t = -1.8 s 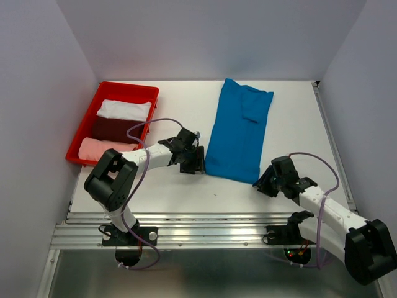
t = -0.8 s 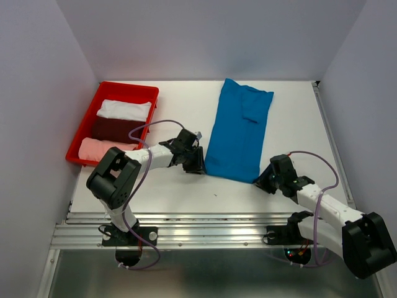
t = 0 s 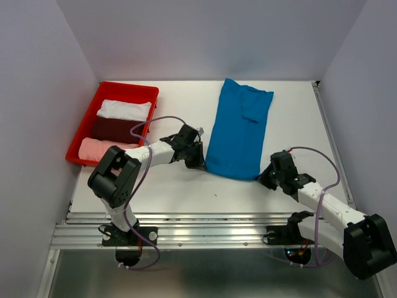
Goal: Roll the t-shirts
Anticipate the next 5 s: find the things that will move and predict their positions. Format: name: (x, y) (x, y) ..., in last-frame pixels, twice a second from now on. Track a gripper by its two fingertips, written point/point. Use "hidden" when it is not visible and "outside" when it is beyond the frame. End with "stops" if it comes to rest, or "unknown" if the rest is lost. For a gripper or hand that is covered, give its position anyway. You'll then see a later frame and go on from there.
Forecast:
blue t-shirt: (239, 132) (239, 129) (240, 127) (240, 126) (241, 125) (241, 125) (241, 125) (240, 124) (240, 123) (233, 130) (225, 138)
robot's left gripper: (207, 169)/(207, 169) (209, 159)/(209, 159) (213, 149)/(213, 149) (215, 142)/(215, 142) (215, 139)/(215, 139) (206, 138)/(214, 137) (220, 140)/(222, 140) (216, 142)/(216, 142) (217, 138)/(218, 138) (211, 149)/(212, 149) (196, 165)/(201, 166)
robot's right gripper: (256, 178)/(256, 178) (258, 171)/(258, 171) (259, 165)/(259, 165) (260, 161)/(260, 161) (262, 156)/(262, 156) (261, 144)/(268, 148) (256, 152)/(256, 152) (251, 150)/(251, 150) (245, 147)/(245, 147) (243, 155)/(243, 155) (247, 159)/(248, 160)

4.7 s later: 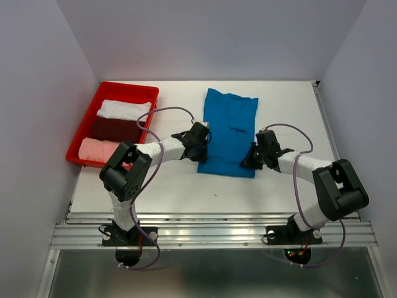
blue t-shirt: (229, 135) (223, 140) (223, 140) (223, 140) (223, 140) (223, 140) (223, 138) (223, 134) (223, 132) stops
robot's left gripper: (205, 160)/(206, 160) (191, 163)/(204, 163) (187, 182)/(197, 181) (190, 181)/(197, 179) (192, 178)/(196, 177) (194, 177)/(196, 176) (196, 173)/(196, 173) (194, 162)/(194, 162) (197, 150)/(197, 150) (195, 145)/(195, 145) (197, 142)/(197, 142)
robot's right gripper: (242, 164)/(242, 164) (247, 154)/(251, 156) (244, 176)/(251, 180) (243, 181)/(248, 184) (245, 182)/(246, 183) (245, 182)/(246, 183) (246, 179)/(246, 179) (246, 167)/(246, 167) (244, 158)/(244, 158) (243, 154)/(243, 154) (245, 152)/(245, 152)

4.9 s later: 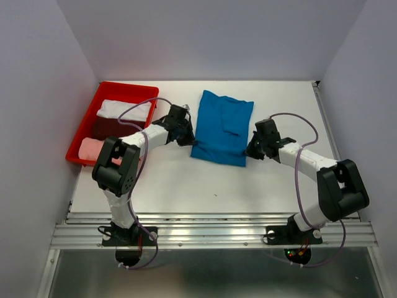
robot's left gripper: (196, 143)/(196, 143) (193, 140)/(197, 139) (195, 128)/(195, 128) (208, 143)/(208, 143) (212, 138)/(212, 138) (208, 133)/(208, 133) (210, 132)/(210, 132) (210, 134)/(210, 134) (210, 135)/(210, 135) (210, 136)/(210, 136) (207, 118)/(207, 118)
robot's right gripper: (245, 153)/(245, 153) (245, 147)/(248, 148) (245, 143)/(246, 144) (234, 148)/(234, 148) (236, 146)/(236, 146) (240, 137)/(248, 140) (242, 148)/(249, 151) (243, 150)/(246, 151) (244, 154)/(244, 154) (246, 157)/(247, 158) (250, 143)/(252, 144)

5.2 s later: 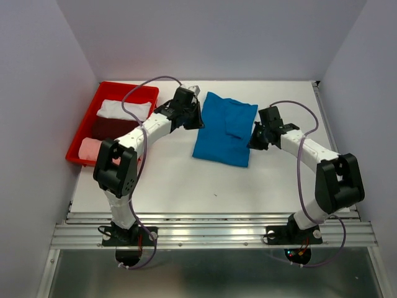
blue t-shirt: (225, 132) (225, 131) (225, 141) (225, 145) (225, 145) (225, 145) (225, 144) (226, 141) (226, 139) (226, 136) (227, 133)
robot's left gripper: (204, 127)/(204, 127) (203, 148)/(203, 148) (201, 163)/(201, 163) (192, 163)/(200, 162) (189, 178)/(196, 177) (193, 176)/(197, 175) (196, 174)/(196, 174) (198, 161)/(198, 161) (199, 154)/(199, 154) (200, 144)/(200, 144) (202, 134)/(202, 134)
robot's right gripper: (248, 146)/(248, 146) (245, 151)/(245, 151) (247, 161)/(247, 161) (249, 158)/(258, 161) (246, 178)/(253, 183) (246, 178)/(249, 180) (247, 178)/(247, 178) (248, 170)/(248, 170) (248, 162)/(248, 162) (248, 152)/(248, 152) (250, 145)/(250, 145)

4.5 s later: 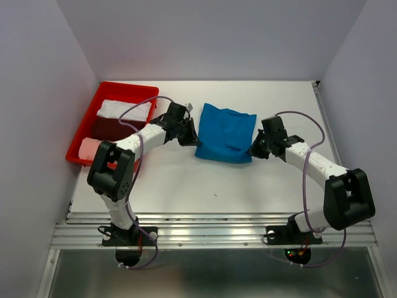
blue t-shirt: (226, 135) (227, 133) (228, 130) (228, 131) (228, 131) (228, 132) (231, 137) (234, 142) stops
robot's left gripper: (200, 144)/(200, 144) (202, 134)/(202, 134) (203, 133)/(203, 133) (198, 124)/(198, 124) (210, 135)/(210, 135) (207, 138)/(207, 138) (215, 141)/(215, 141) (215, 142)/(215, 142) (213, 136)/(213, 136) (188, 117)/(195, 116) (181, 131)/(192, 127)
robot's right gripper: (248, 152)/(248, 152) (250, 145)/(250, 145) (252, 142)/(254, 143) (255, 131)/(257, 132) (246, 141)/(246, 141) (249, 141)/(249, 141) (245, 141)/(245, 141) (240, 159)/(240, 159) (242, 158)/(243, 158) (214, 154)/(225, 151) (218, 165)/(226, 161)

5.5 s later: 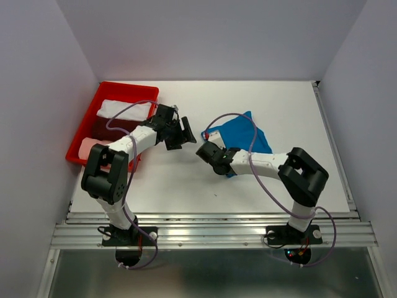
blue t-shirt: (237, 144) (236, 146) (236, 149) (235, 151) (232, 154) (231, 154) (231, 153) (229, 153) (226, 154) (223, 155) (223, 159)
robot's left gripper: (182, 147)/(196, 141) (195, 152)/(209, 146) (207, 150)/(219, 144) (212, 152)/(212, 152) (209, 154)/(209, 154) (208, 153)/(208, 153) (208, 153)/(209, 153) (208, 153)/(208, 153) (197, 149)/(206, 142) (194, 140)/(205, 133) (193, 140)/(203, 134)
robot's right gripper: (224, 163)/(224, 163) (221, 163)/(221, 163) (222, 166)/(222, 166) (218, 169)/(232, 164) (210, 169)/(226, 161) (211, 177)/(225, 169) (217, 171)/(228, 167) (224, 170)/(225, 170) (215, 172)/(216, 172) (212, 171)/(213, 171) (213, 177)/(214, 178)

